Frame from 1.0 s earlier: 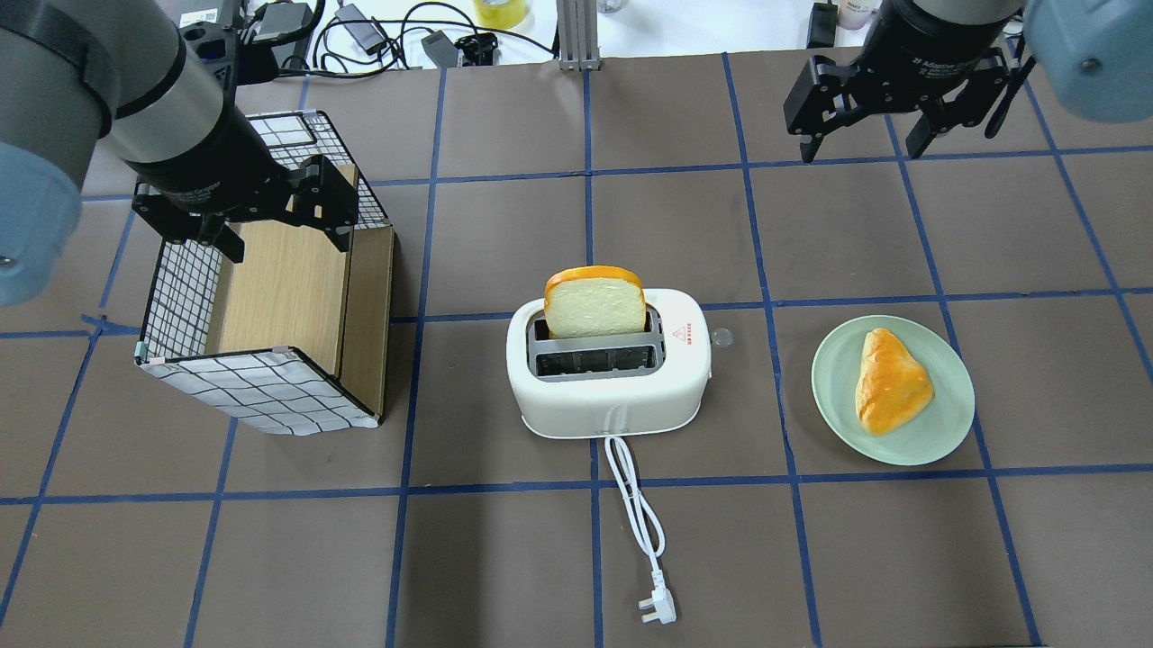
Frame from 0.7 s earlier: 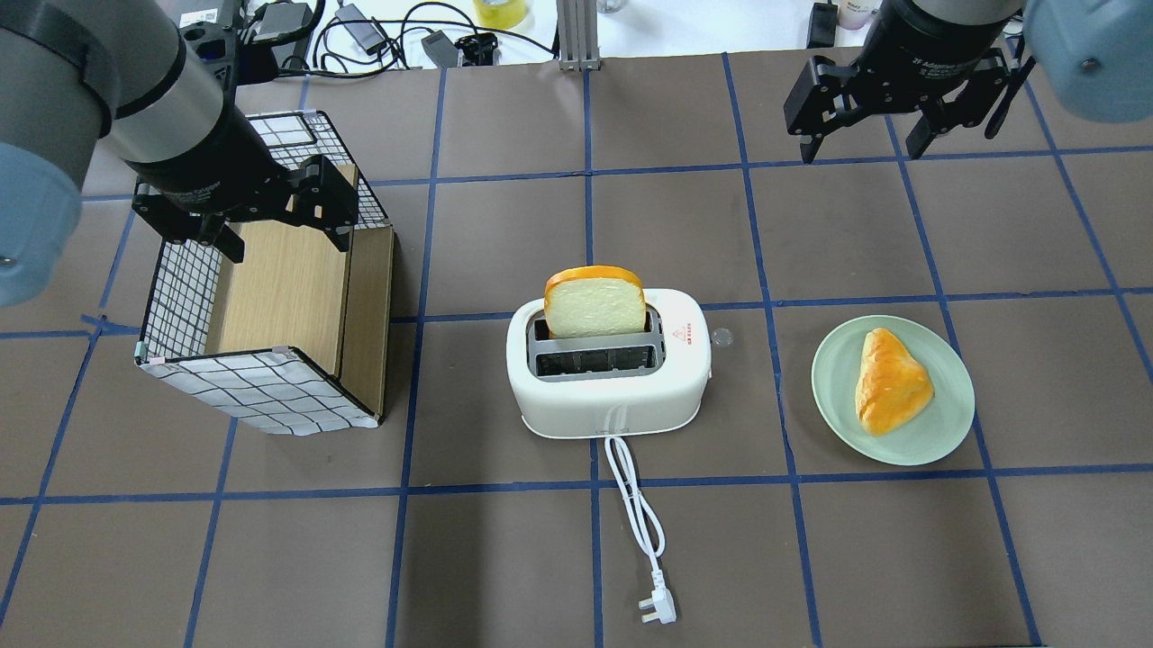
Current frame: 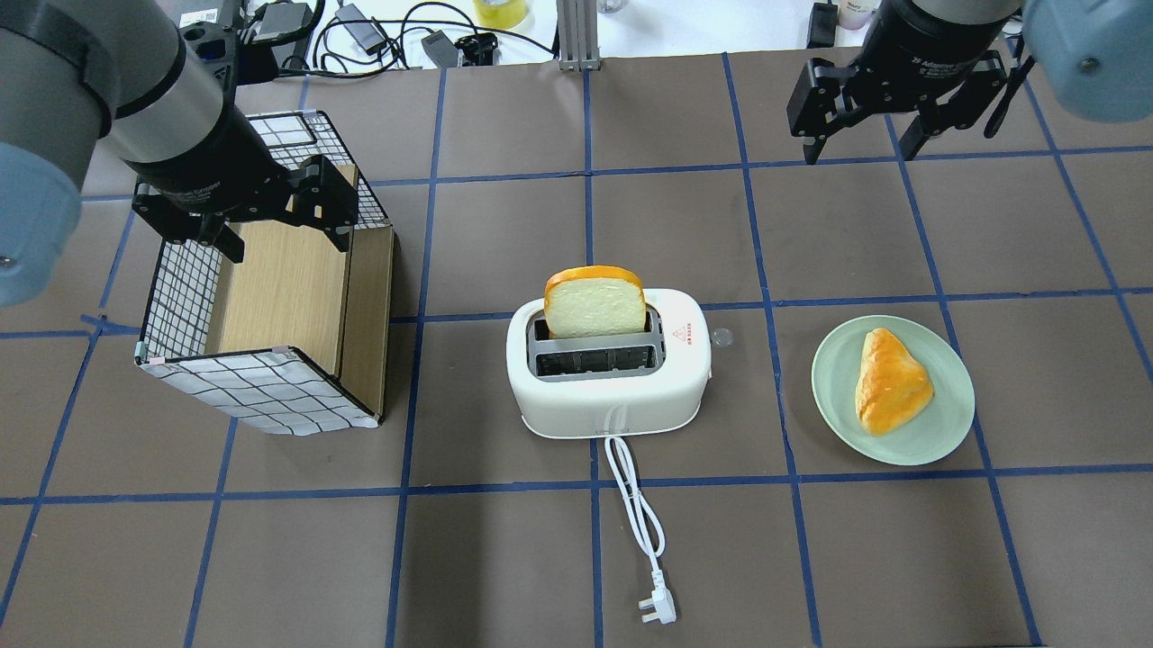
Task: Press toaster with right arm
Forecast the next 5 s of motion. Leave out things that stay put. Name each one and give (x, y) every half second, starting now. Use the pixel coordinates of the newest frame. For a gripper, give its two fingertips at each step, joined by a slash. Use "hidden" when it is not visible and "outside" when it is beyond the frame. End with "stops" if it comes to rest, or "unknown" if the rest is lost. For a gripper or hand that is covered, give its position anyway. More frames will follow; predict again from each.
slice of bread: (594, 311) (594, 311) (594, 311) (594, 311) (594, 311) (594, 311) (595, 315) (596, 319) (596, 336) (596, 333) (594, 315)
robot's right gripper: (808, 161)/(901, 158) (804, 169)/(843, 170) (768, 184)/(769, 184) (739, 199)/(739, 199) (724, 256)/(725, 256) (726, 311)/(726, 311) (723, 333)/(723, 333) (719, 341)/(720, 341) (715, 352)/(716, 352) (719, 345)/(719, 345) (751, 308)/(751, 308)

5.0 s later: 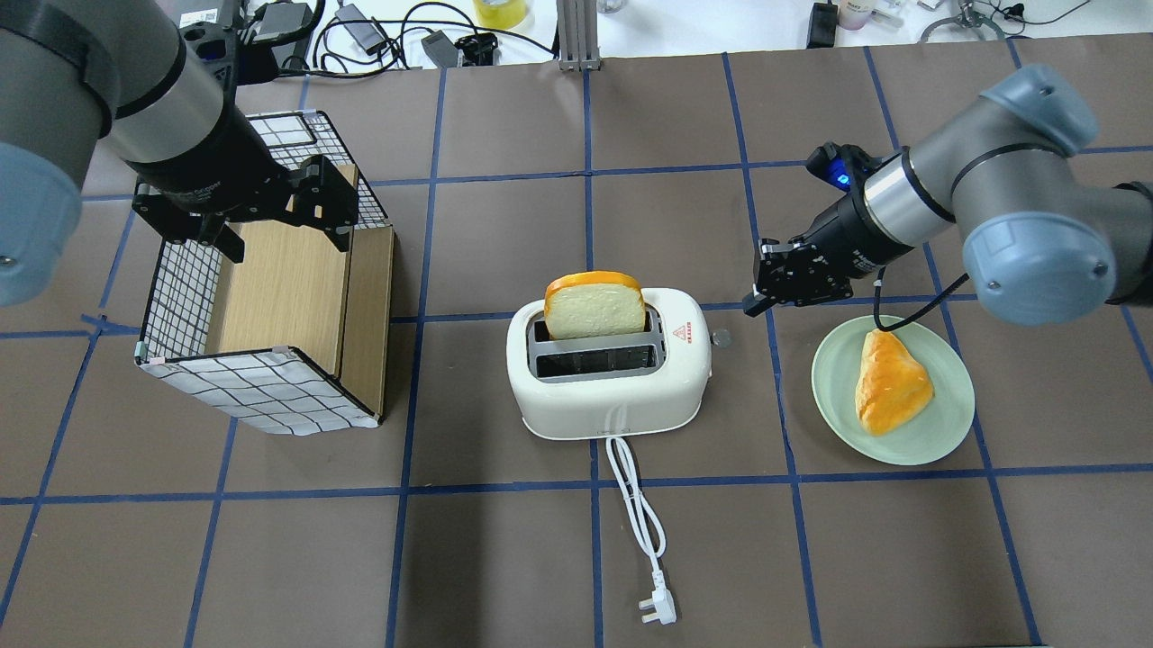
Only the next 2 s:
robot's right gripper: (747, 312)/(748, 312) (818, 248)/(818, 248) (880, 190)/(880, 190) (855, 175)/(873, 174) (822, 155)/(905, 150)

